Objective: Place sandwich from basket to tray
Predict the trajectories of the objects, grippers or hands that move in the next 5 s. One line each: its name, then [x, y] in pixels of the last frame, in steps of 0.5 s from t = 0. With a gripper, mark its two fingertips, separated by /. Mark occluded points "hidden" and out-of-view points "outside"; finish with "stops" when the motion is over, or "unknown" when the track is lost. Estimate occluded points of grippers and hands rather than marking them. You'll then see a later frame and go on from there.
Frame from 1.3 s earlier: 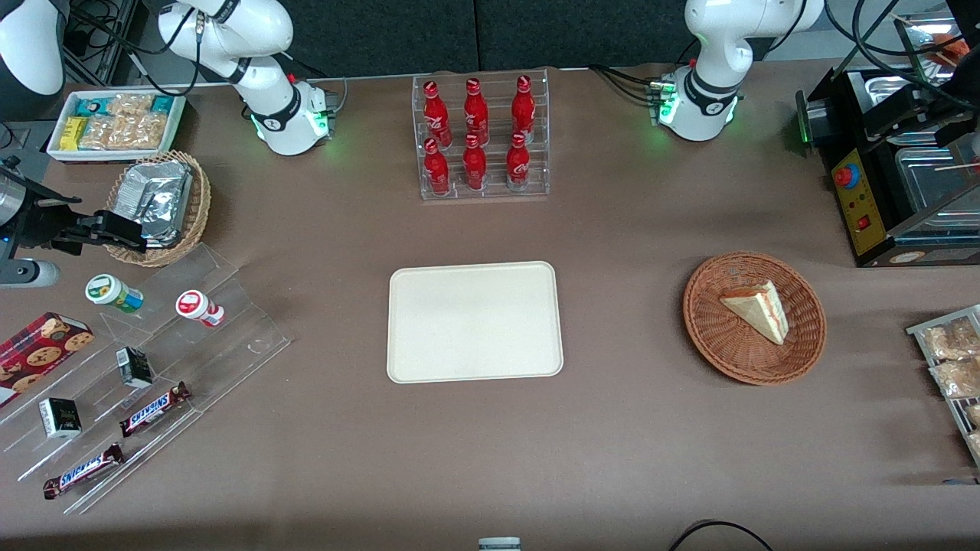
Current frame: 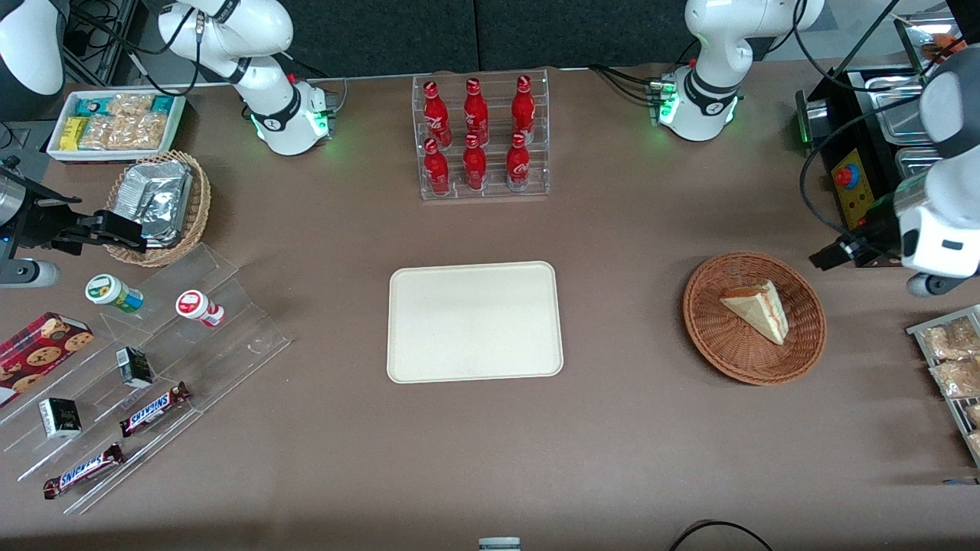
triangular sandwich: [759, 311] [759, 311] [759, 311] [759, 312] [759, 312] [764, 311] [772, 309] [763, 293] [698, 280] [599, 289] [544, 303]
gripper: [816, 261]/[859, 233] [785, 292]/[814, 259] [768, 298]/[791, 266] [757, 303]/[779, 272] [753, 309]/[772, 277] [754, 307]/[764, 288] [763, 306]/[768, 297] [768, 277]/[777, 266] [695, 254]/[704, 248] [588, 256]/[595, 254] [535, 270]/[542, 269]

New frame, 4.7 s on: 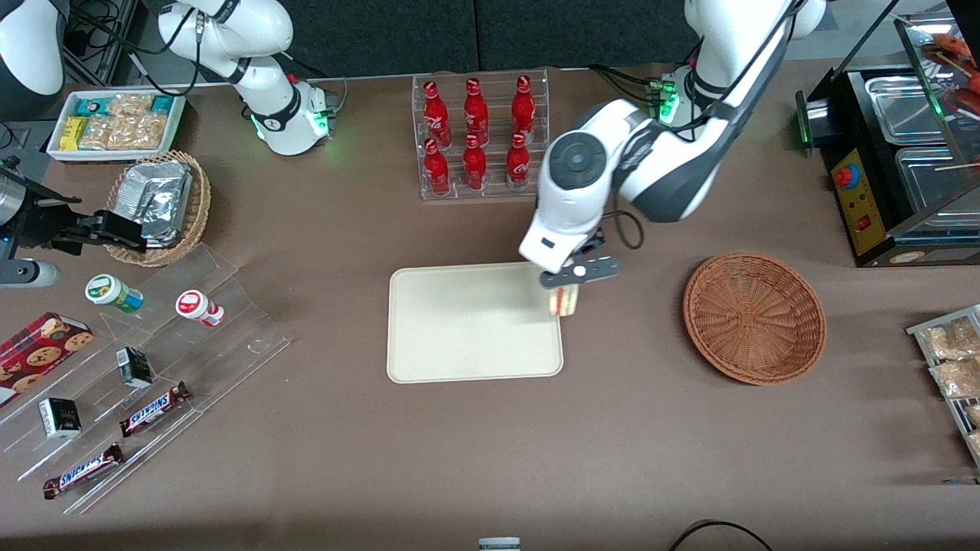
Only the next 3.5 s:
triangular sandwich: [563, 294] [526, 312] [512, 317] stops
gripper: [559, 260]/[566, 259] [521, 283]/[528, 282] [509, 294]/[515, 292] [497, 300]/[523, 293] [503, 297]/[546, 280] [579, 270]/[629, 244] [709, 239]/[768, 216] [817, 197]/[882, 185]

